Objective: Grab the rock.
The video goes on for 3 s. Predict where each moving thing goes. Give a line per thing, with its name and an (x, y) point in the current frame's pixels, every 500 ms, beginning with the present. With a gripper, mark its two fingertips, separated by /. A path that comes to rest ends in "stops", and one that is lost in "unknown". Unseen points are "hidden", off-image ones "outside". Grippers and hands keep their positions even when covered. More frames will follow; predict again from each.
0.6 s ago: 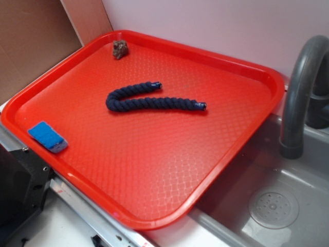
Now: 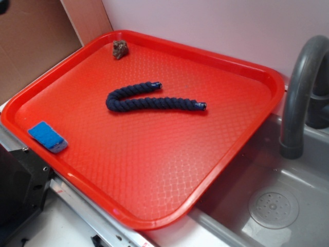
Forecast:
brown rock: (120, 49) (120, 49) (120, 49) (120, 49) (120, 49) (112, 52) (104, 54)
robot's right gripper: outside outside (70, 18)/(101, 18) (100, 33)/(130, 34) (113, 36)/(141, 39) (119, 46)/(138, 46) (106, 50)/(126, 51)

